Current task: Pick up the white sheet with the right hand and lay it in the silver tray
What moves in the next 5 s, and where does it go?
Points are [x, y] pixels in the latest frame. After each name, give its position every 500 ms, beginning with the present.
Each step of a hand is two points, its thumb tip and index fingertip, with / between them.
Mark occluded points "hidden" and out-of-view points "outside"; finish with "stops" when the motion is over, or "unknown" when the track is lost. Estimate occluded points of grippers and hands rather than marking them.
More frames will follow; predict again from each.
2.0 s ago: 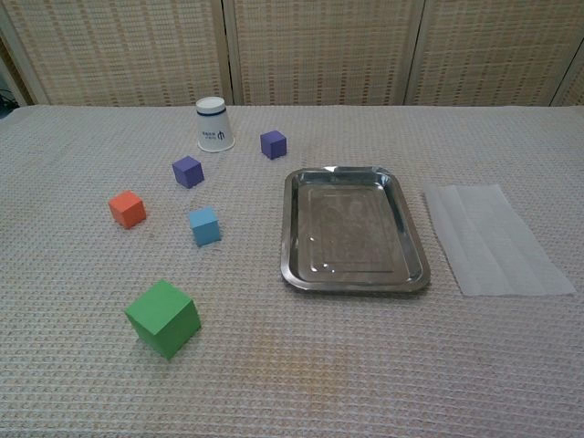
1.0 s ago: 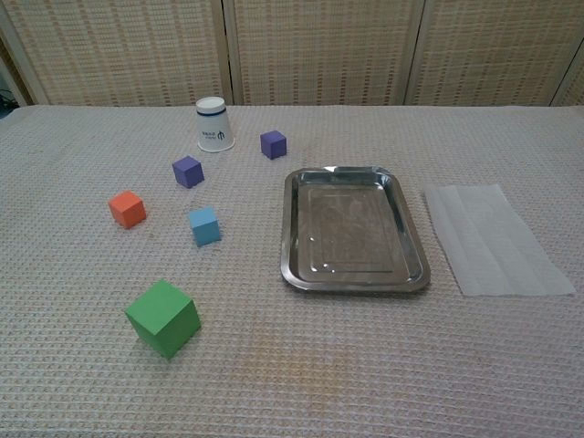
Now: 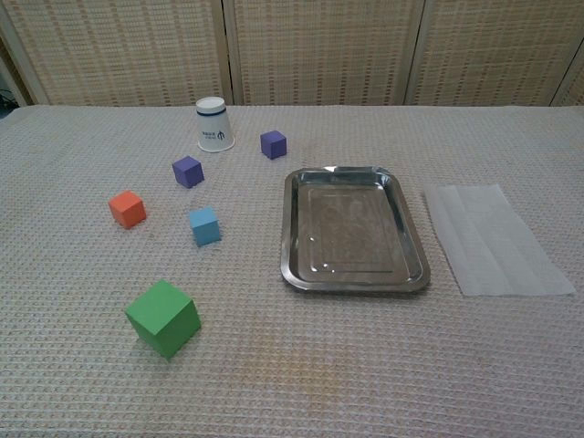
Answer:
white paper sheet: [492, 242] [492, 242] [492, 242] [492, 242] [492, 242] [492, 242] [492, 242] [492, 242] [490, 240] [476, 229] [465, 221]
right robot hand: outside outside outside outside outside [582, 297]/[547, 222] [579, 304]/[534, 228] [564, 304]/[518, 232] [552, 298]/[506, 230] [534, 271]/[497, 222] [520, 261]/[509, 243]

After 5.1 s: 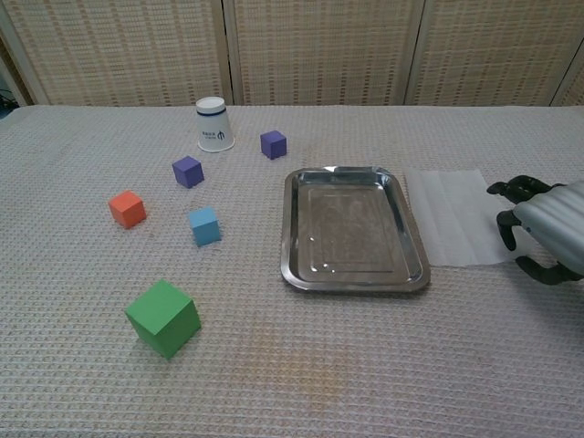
white paper sheet: [464, 220] [461, 217] [457, 204] [450, 169] [439, 132] [399, 96] [339, 144] [333, 178] [336, 204] [341, 226] [343, 230]
right robot hand: [517, 260]/[512, 248] [517, 252]/[521, 246] [512, 221]/[517, 215] [503, 143]/[508, 137] [484, 64]/[490, 57] [444, 27]/[451, 21] [377, 90]/[381, 86] [366, 151]/[371, 146] [383, 198]/[388, 193] [412, 233]/[374, 161] [446, 239]/[411, 168]

